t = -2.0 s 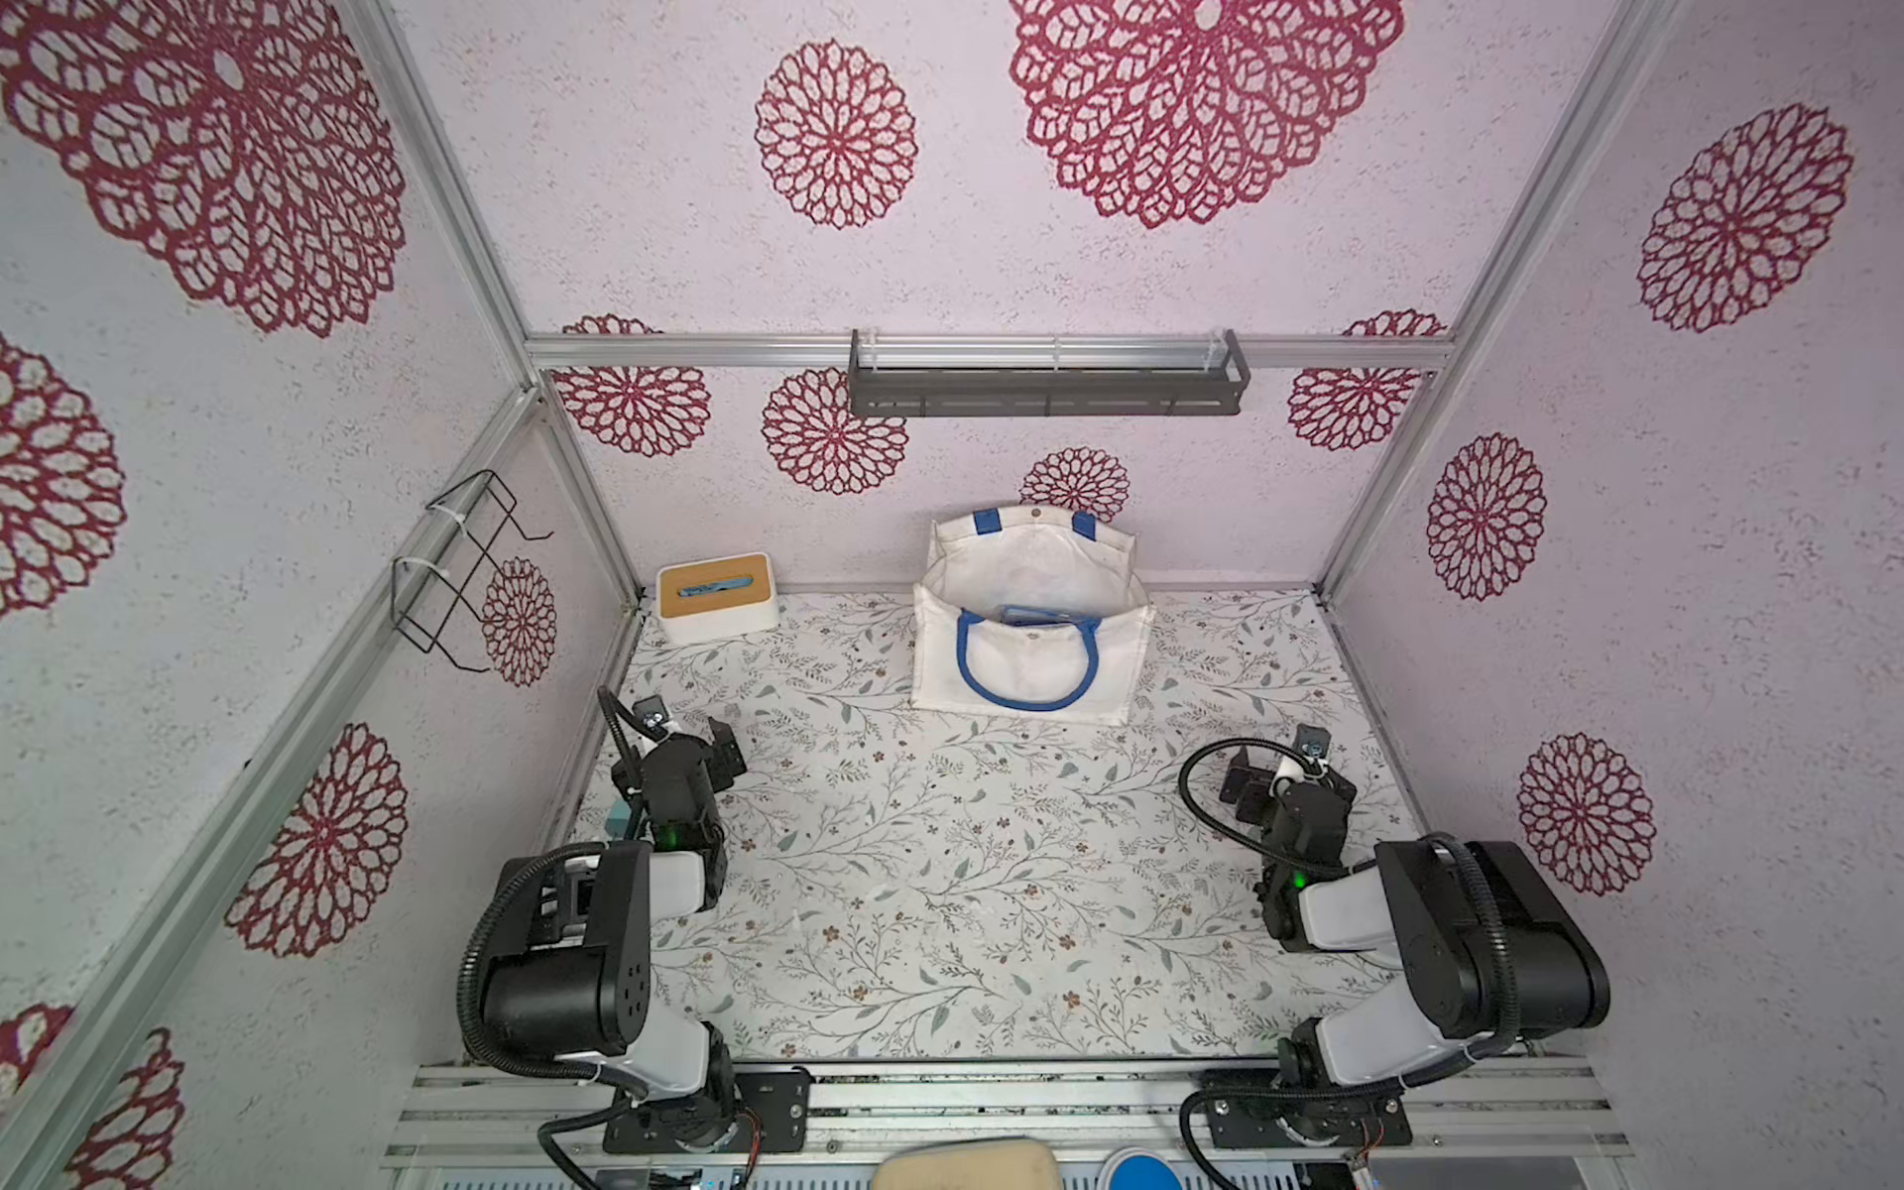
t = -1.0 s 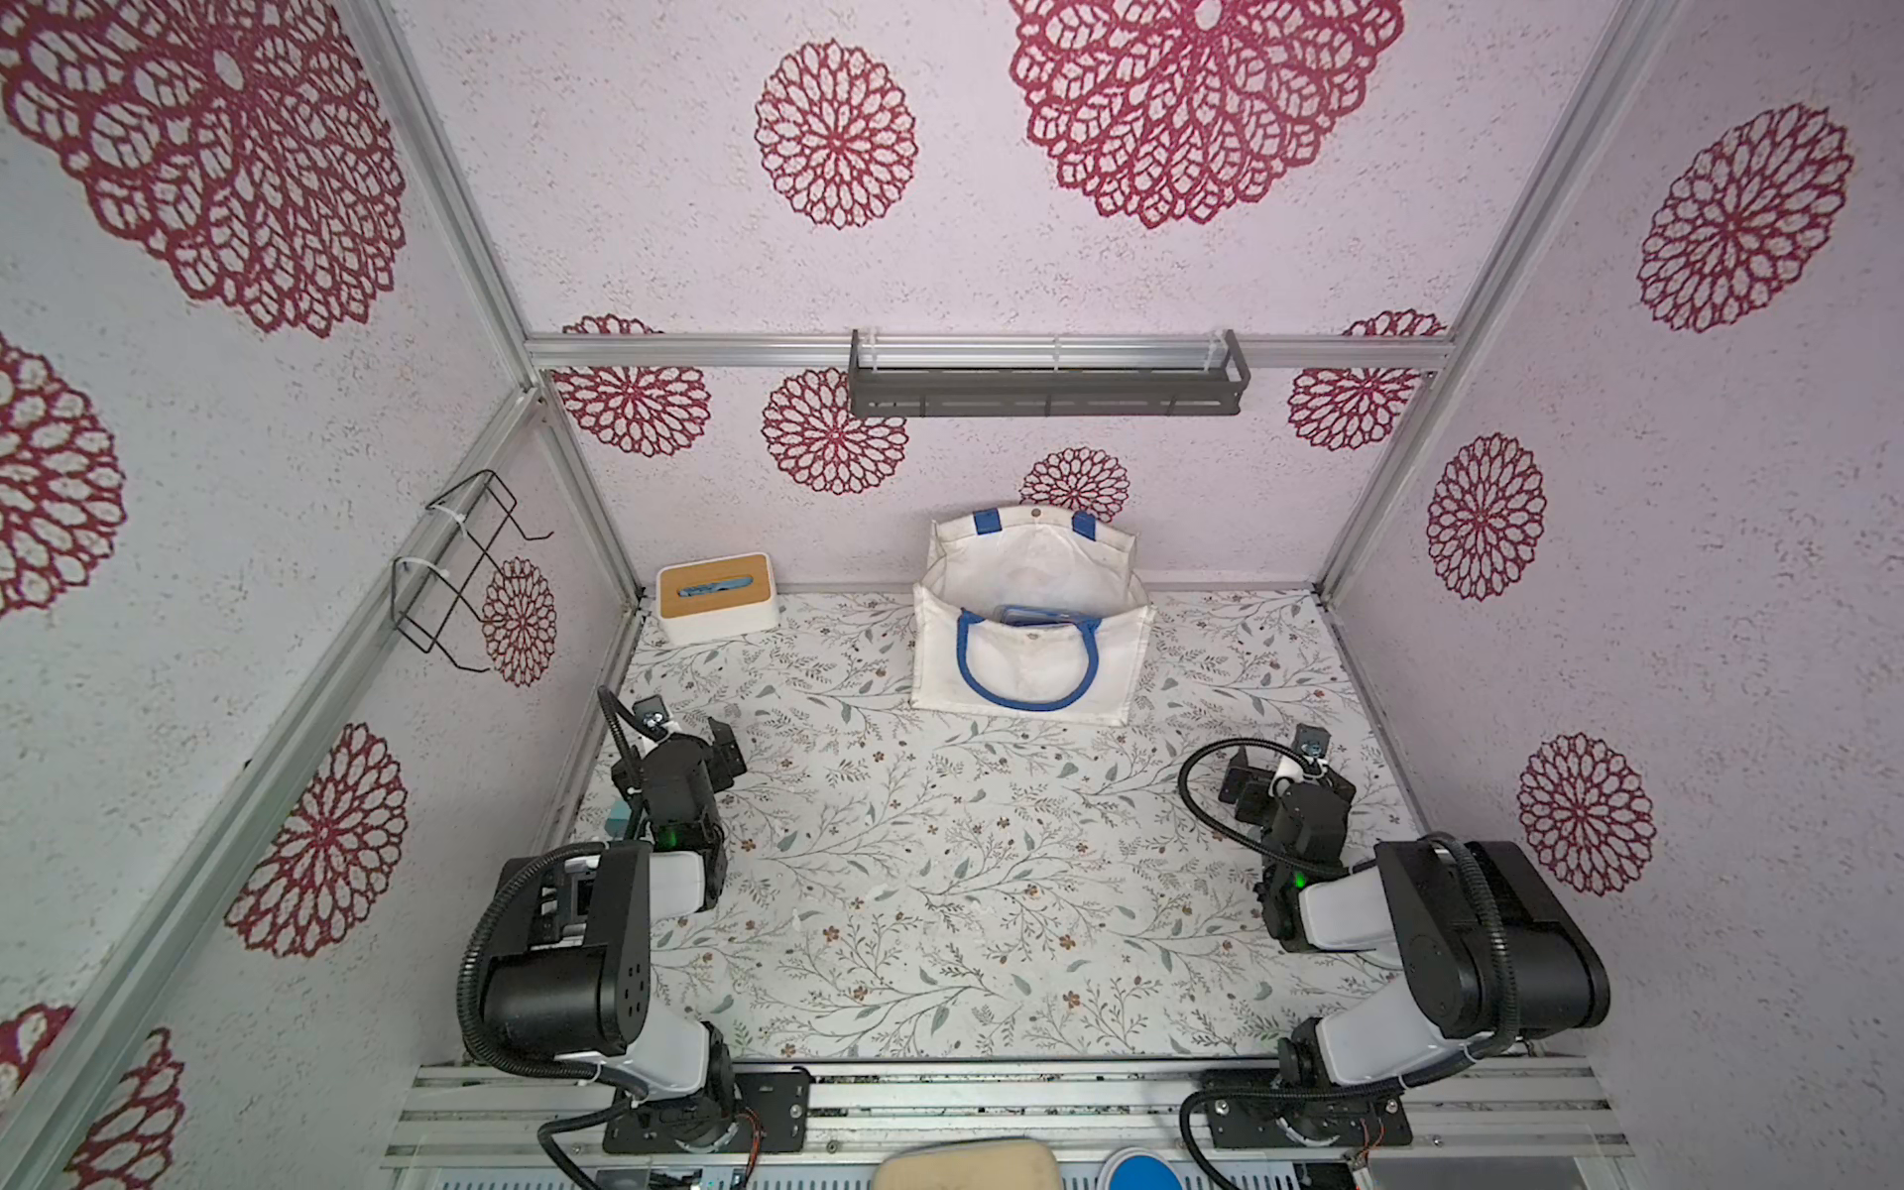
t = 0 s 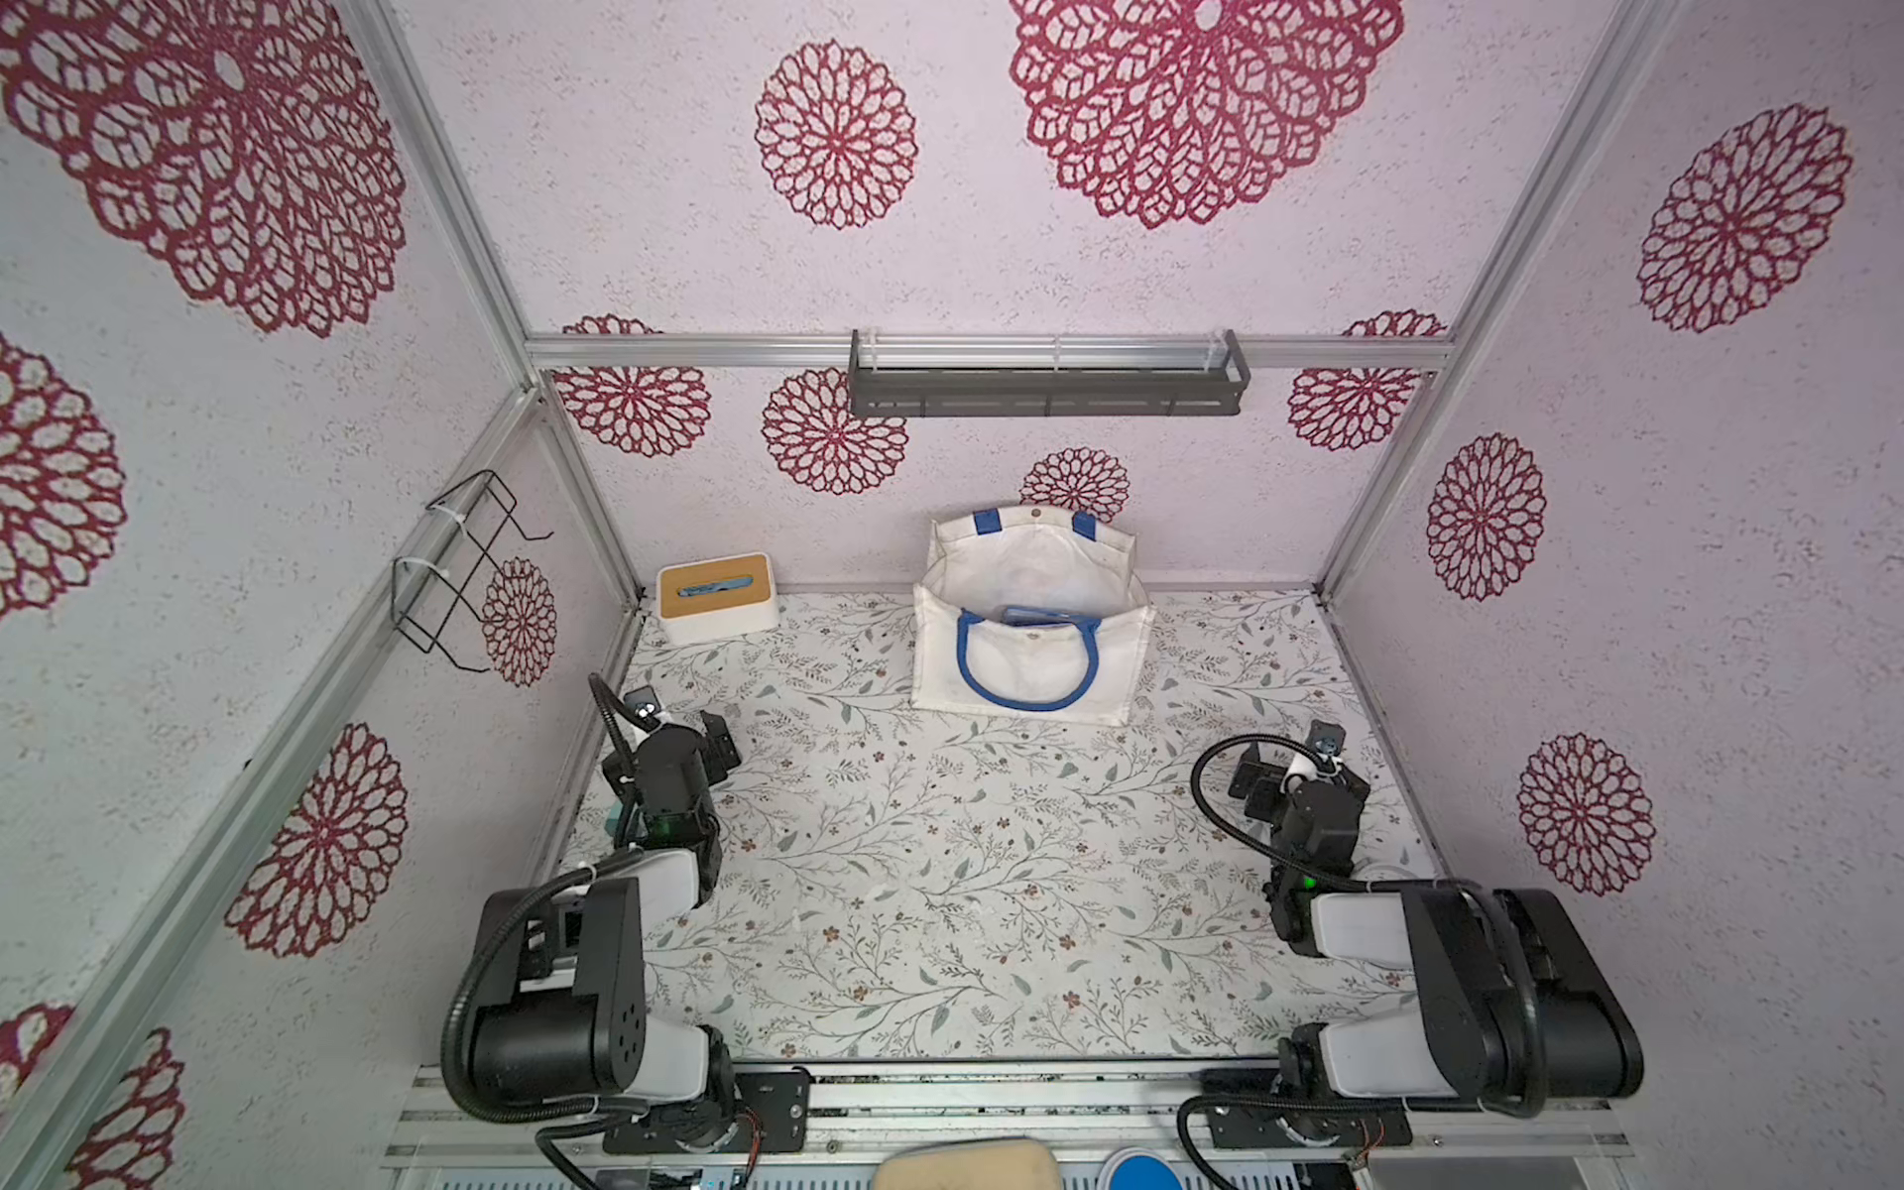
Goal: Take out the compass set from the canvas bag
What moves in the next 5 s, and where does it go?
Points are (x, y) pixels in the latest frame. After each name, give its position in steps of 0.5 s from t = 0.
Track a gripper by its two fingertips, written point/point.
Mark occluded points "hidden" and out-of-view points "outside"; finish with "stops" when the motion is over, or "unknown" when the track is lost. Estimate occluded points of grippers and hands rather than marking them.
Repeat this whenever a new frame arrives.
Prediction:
white canvas bag with blue handles: (1029, 622) (1029, 622) (1029, 622) (1029, 622) (1029, 622) (1029, 621) (1020, 631) (1003, 652) stops
pink flat case: hidden hidden hidden hidden hidden hidden (1023, 644) (998, 663) (981, 670) stops
clear and blue compass set box: (1038, 622) (1038, 622) (1038, 622) (1038, 622) (1038, 622) (1041, 621) (1037, 631) (1022, 653) (1011, 664) stops
left gripper: (687, 714)/(723, 714) (645, 627)/(686, 657) (624, 581)/(669, 616) (625, 550)/(664, 581) (650, 522)/(685, 555) (707, 543)/(736, 572) (821, 575)/(844, 599) (875, 590)/(895, 614) (877, 601)/(895, 625) (905, 616)/(912, 642) (913, 640)/(901, 663)
right gripper: (1247, 750)/(1282, 759) (1296, 708)/(1332, 669) (1295, 661)/(1328, 612) (1246, 638)/(1284, 597) (1165, 574)/(1199, 537) (1128, 569)/(1152, 555) (1097, 610)/(1114, 624) (1070, 630)/(1087, 632) (1083, 598)/(1105, 570) (1076, 579)/(1097, 556) (1080, 613)/(1095, 622)

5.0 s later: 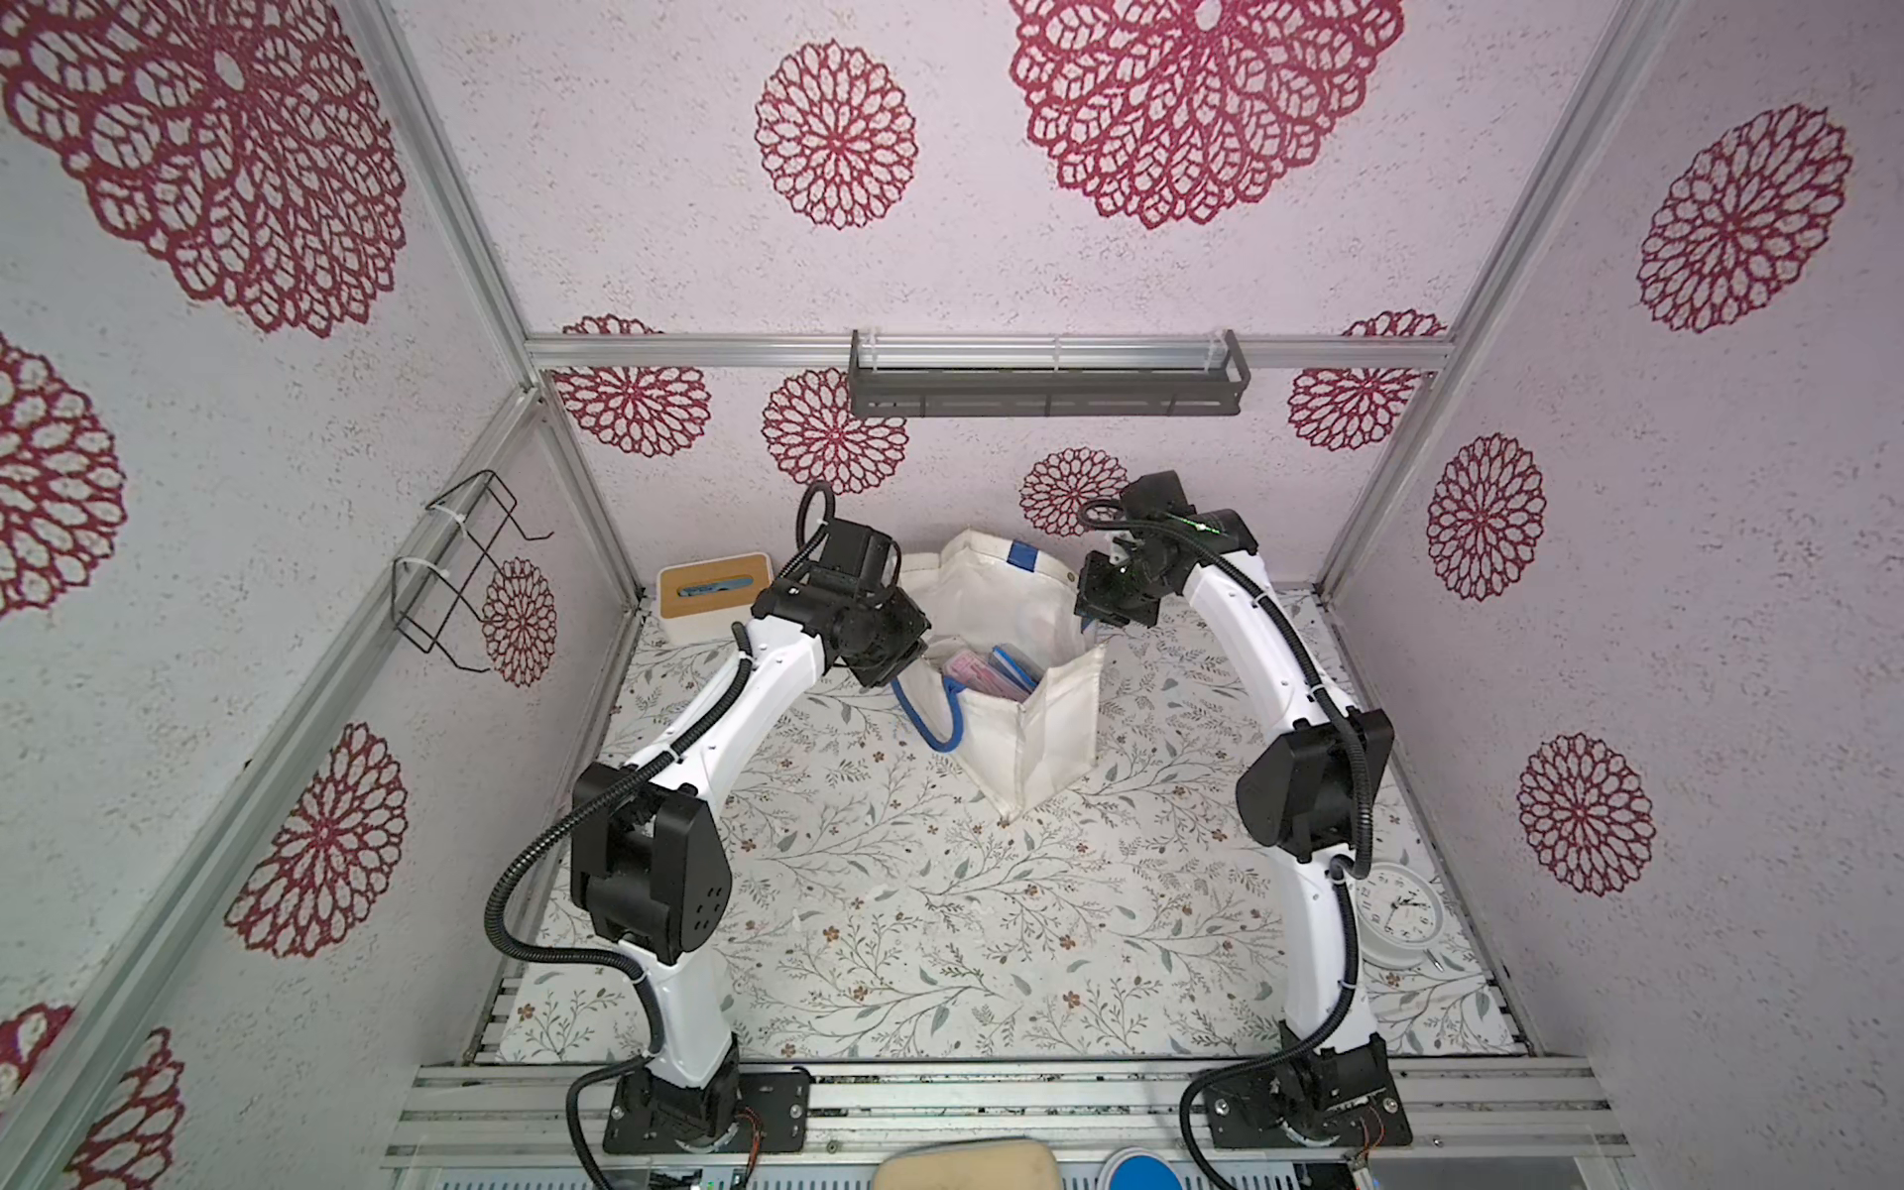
white canvas bag with blue handles: (997, 663) (943, 678) (878, 741) (875, 741) (875, 741) (884, 735) (864, 731) stops
pink flat case: (979, 675) (931, 684) (884, 753) (884, 753) (884, 753) (887, 741) (869, 737) (875, 740) stops
clear and blue compass set box: (1011, 669) (961, 681) (913, 753) (913, 753) (913, 753) (919, 750) hidden hidden hidden hidden hidden
left gripper: (913, 640)/(901, 663) (848, 619)/(833, 640) (821, 646)/(800, 669) (791, 637)/(794, 663) (812, 687)/(794, 714) (815, 657)/(800, 681) (839, 657)/(821, 681) (850, 659)/(832, 683) stops
right gripper: (1080, 613)/(1095, 622) (1011, 646)/(1029, 657) (943, 732)/(964, 747) (949, 622)/(964, 640) (940, 646)/(958, 657) (949, 660)/(967, 672) (960, 701)/(977, 717) (941, 692)/(959, 713) (913, 686)/(933, 716) (893, 703)/(915, 745) (878, 714)/(901, 759)

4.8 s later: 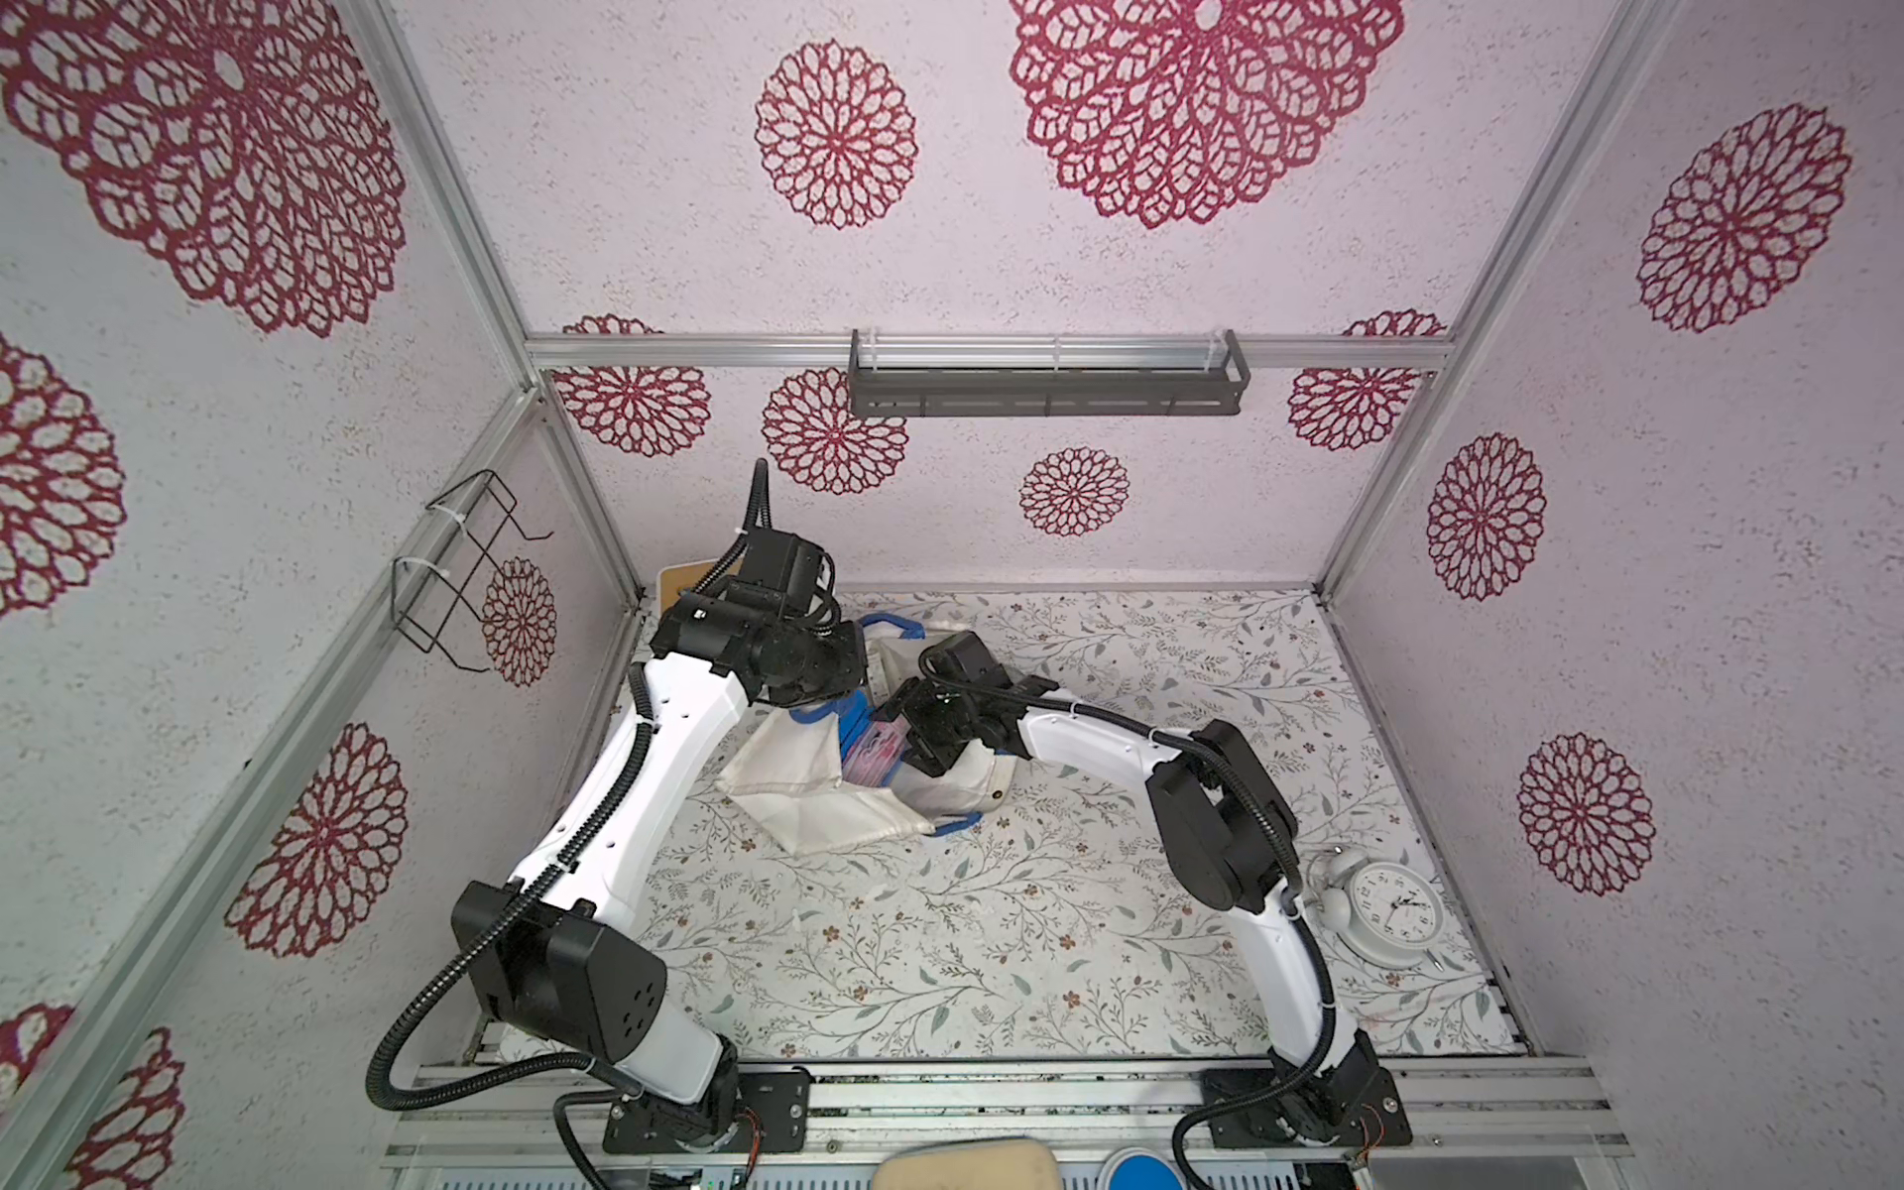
pink flat case: (878, 753) (872, 750) (887, 752) (901, 754) (914, 755) (916, 752) (918, 749) (919, 747) hidden hidden (916, 779)
right gripper: (881, 714)/(904, 762) (875, 714)/(895, 756) (886, 718)/(912, 760) (898, 722)/(929, 764) (910, 724)/(945, 765) (920, 712)/(952, 751) (931, 700)/(959, 737) (925, 706)/(951, 738) (894, 737)/(921, 761) (856, 741)/(885, 772) (888, 739)/(915, 772)

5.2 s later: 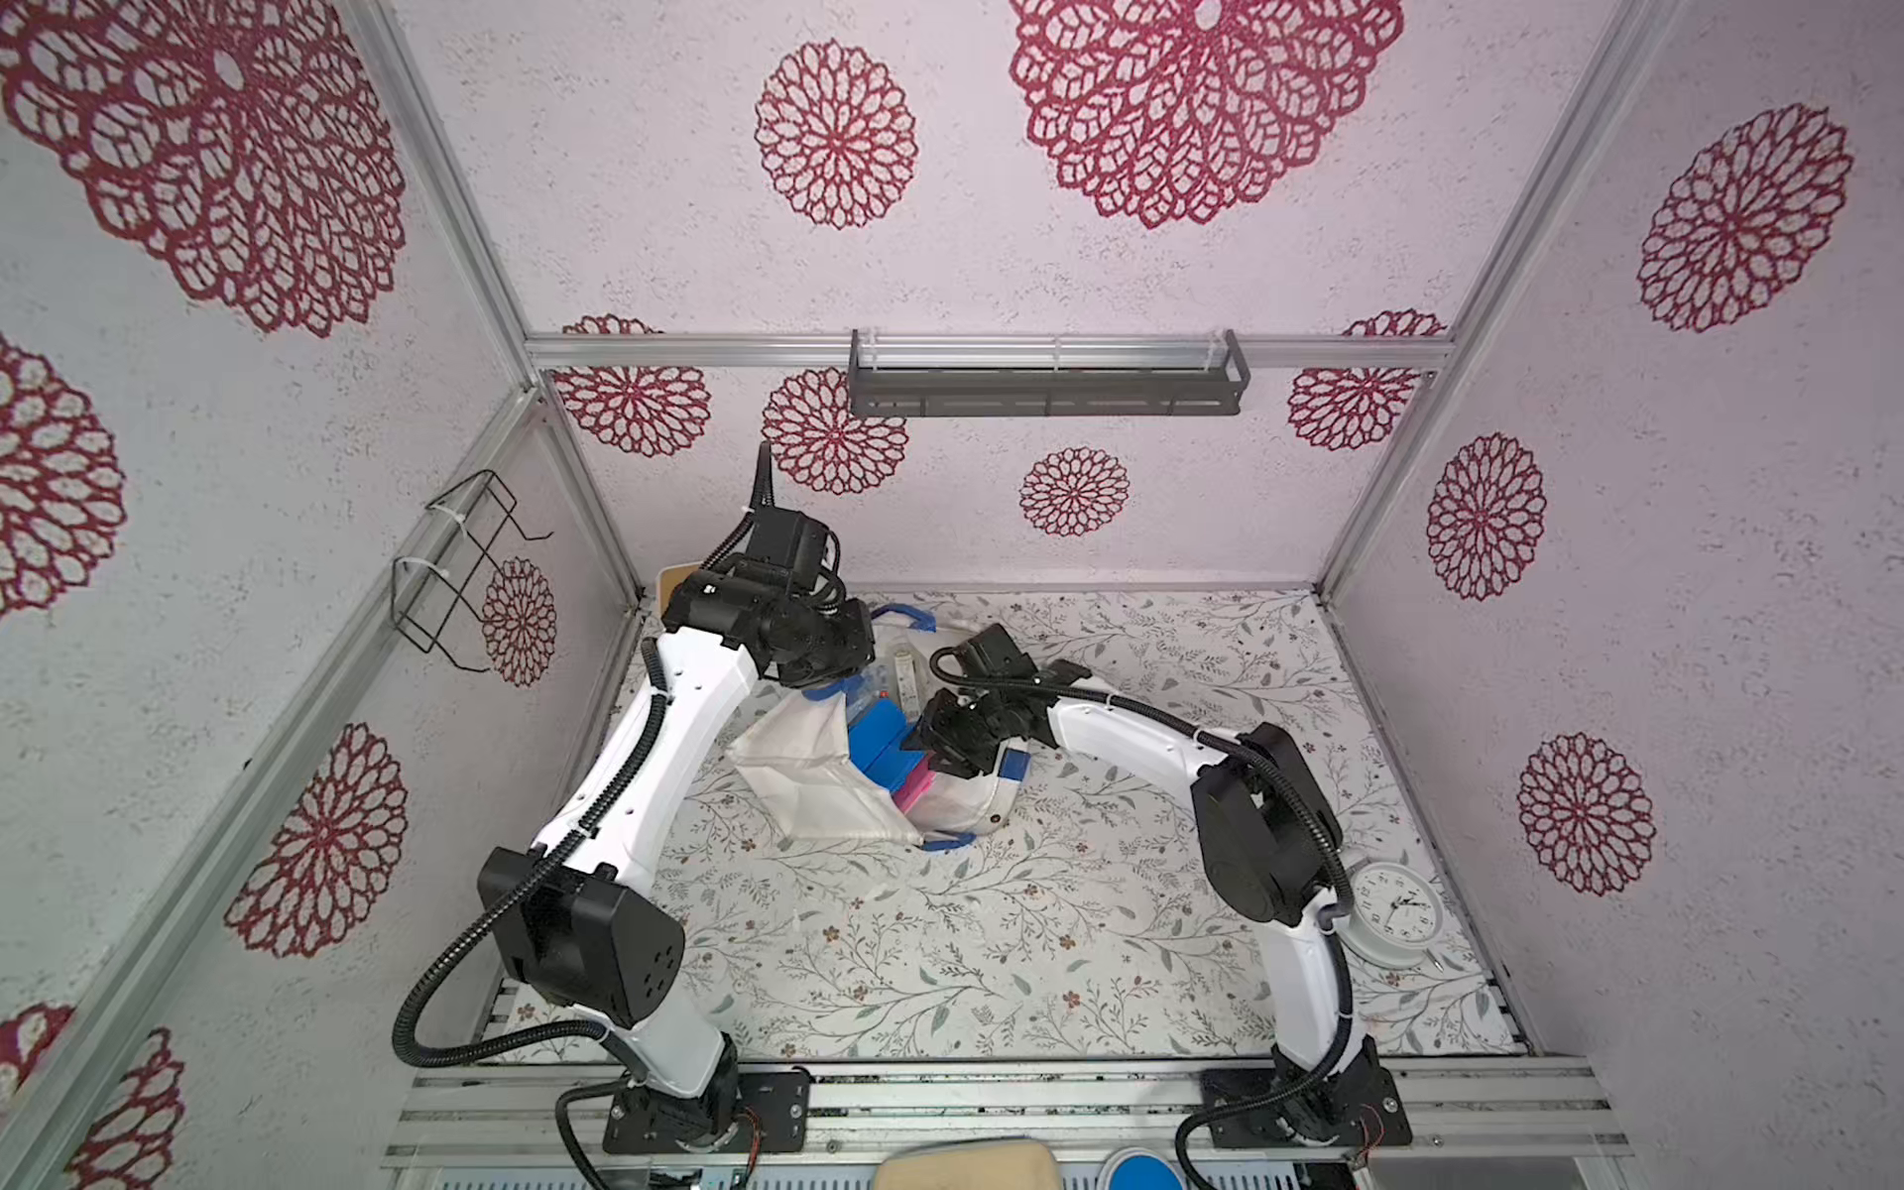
pink flat case: (916, 779) (922, 773) (931, 768) (934, 768) (934, 762) (978, 690) (1116, 595) (1132, 634) (1090, 663) stops
right gripper: (907, 738)/(934, 771) (916, 750)/(937, 776) (943, 753)/(961, 779) (931, 759)/(949, 782) (942, 745)/(955, 766) (985, 677)/(999, 695) (1122, 586)/(1136, 604) (1140, 621)/(1152, 638) (1095, 643)/(1112, 660) (1088, 639)/(1115, 667) (1056, 622)/(1083, 654)

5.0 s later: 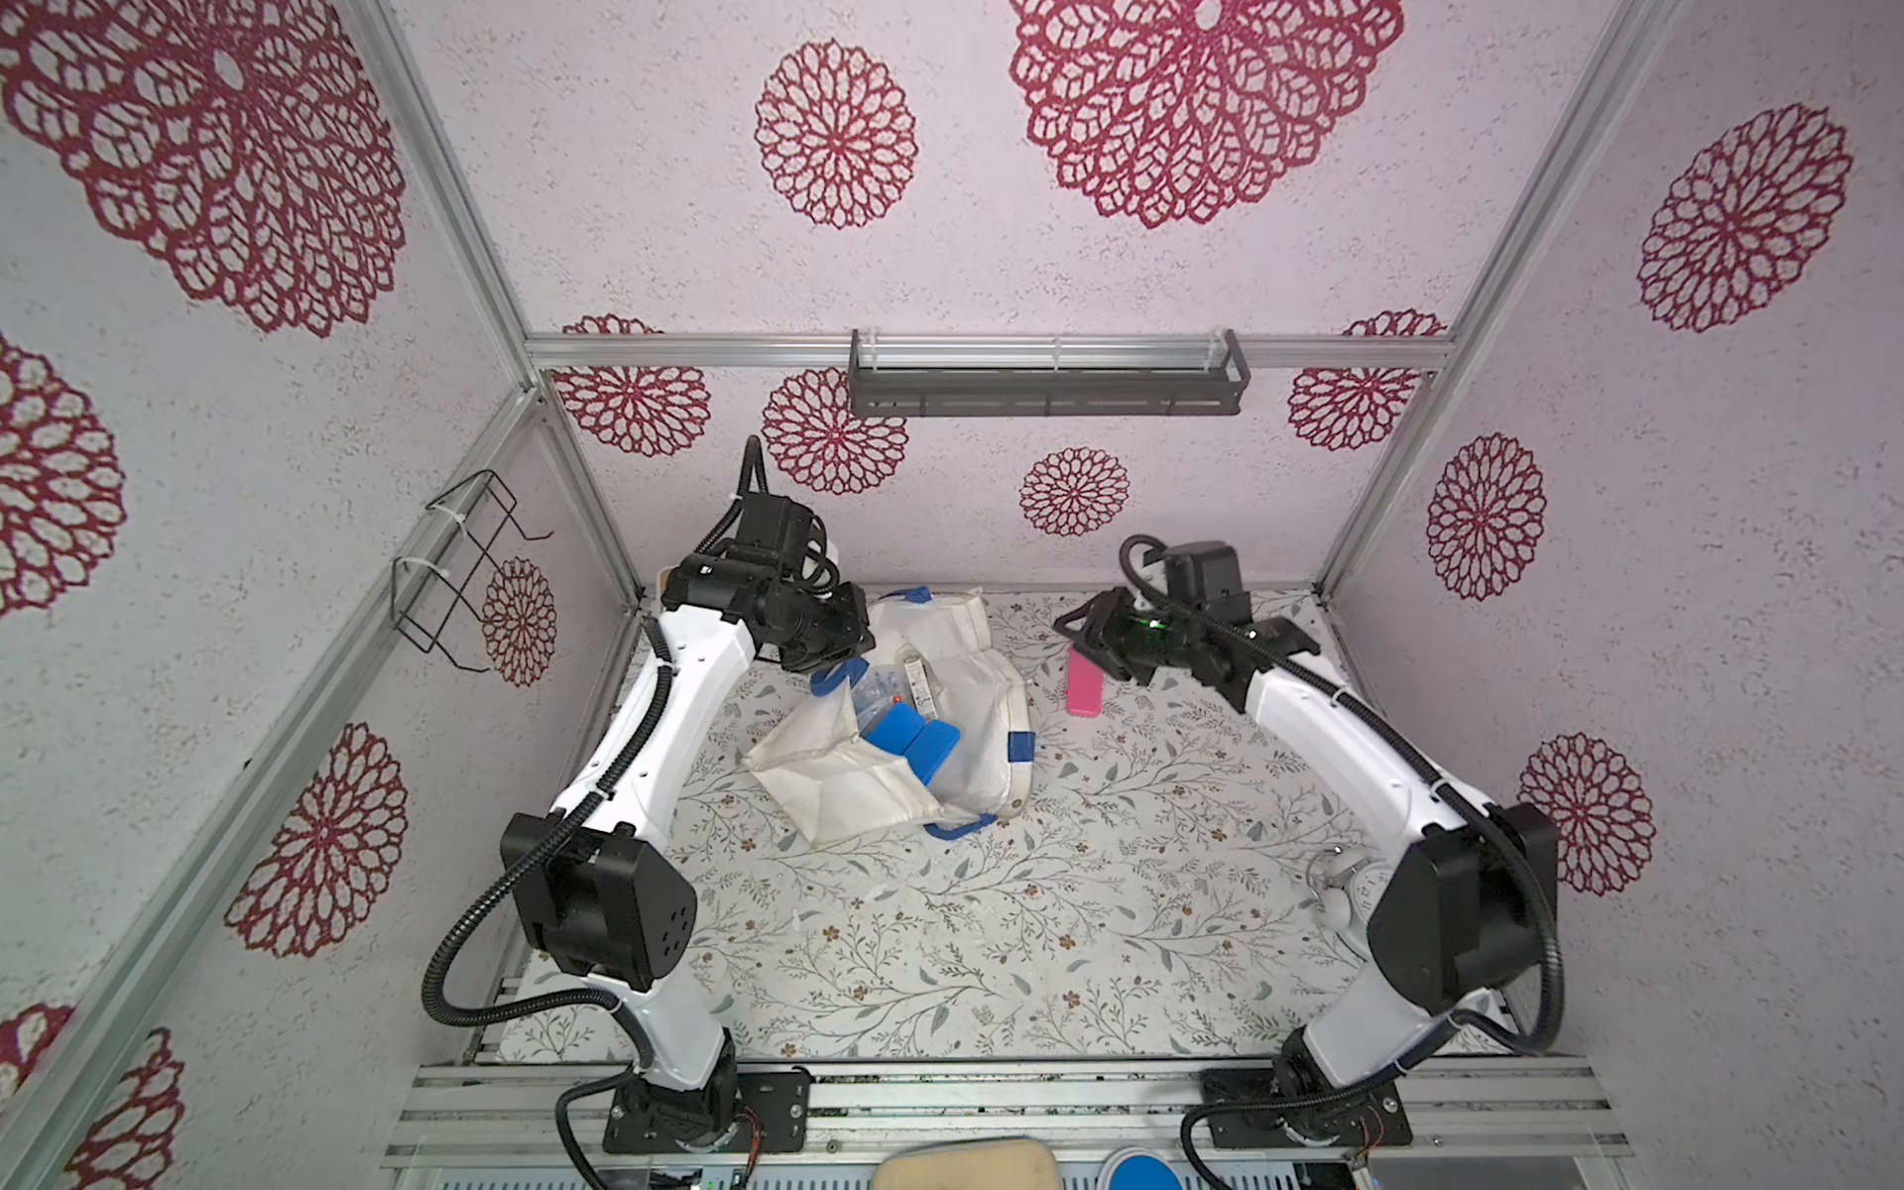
blue flat case: (928, 753) (928, 753) (925, 759) (925, 759) (921, 757) (926, 750) (979, 718) (1090, 672) (1141, 712) (1148, 708) (1143, 688)
right gripper: (1056, 622)/(1083, 654) (919, 708)/(943, 738) (916, 735)/(946, 773) (921, 740)/(946, 776) (922, 741)/(944, 772) (933, 729)/(950, 754) (987, 684)/(1003, 708) (1095, 635)/(1111, 658) (1139, 669)/(1150, 690) (1148, 666)/(1154, 687) (1136, 652)/(1149, 672)

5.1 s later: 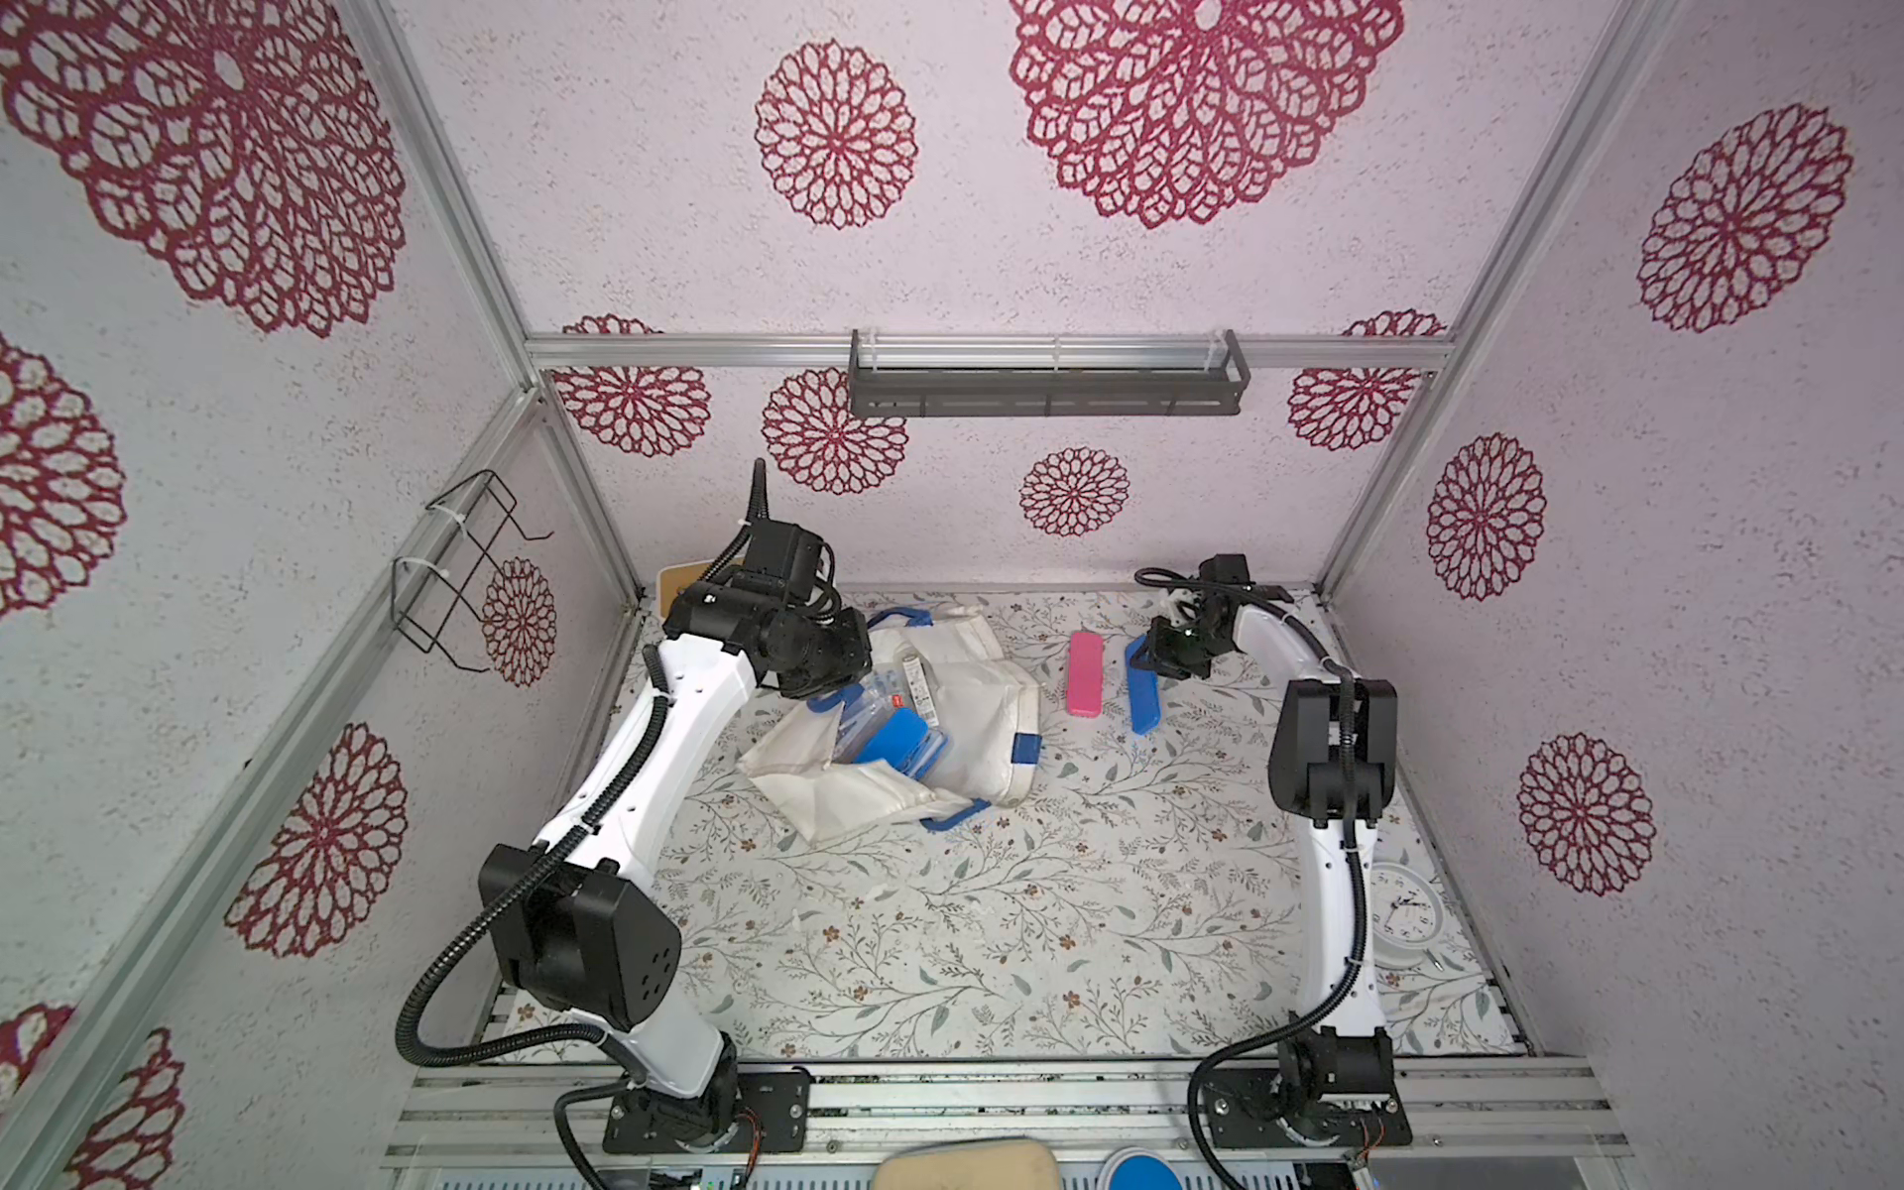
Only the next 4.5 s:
white canvas bag with blue handles: (895, 732) (895, 729) (895, 726) (895, 723) (895, 723) (895, 725) (898, 729) (894, 732) (899, 735) (946, 750)
clear and blue compass set box: (890, 729) (892, 727) (893, 725) (895, 723) (898, 724) (898, 728) (904, 735) (902, 738) (914, 740) (964, 750)
left gripper: (860, 663)/(842, 687) (862, 657)/(844, 681) (864, 652)/(846, 675) (866, 646)/(848, 669) (873, 652)/(855, 676) (882, 657)/(864, 680) (891, 665)/(873, 688) stops
right gripper: (1133, 649)/(1148, 669) (1109, 655)/(1129, 679) (1084, 662)/(1109, 689) (1059, 669)/(1089, 699) (918, 686)/(944, 711) (907, 724)/(931, 758) (914, 726)/(936, 766) (904, 714)/(929, 760) (902, 710)/(920, 751) (904, 690)/(925, 729)

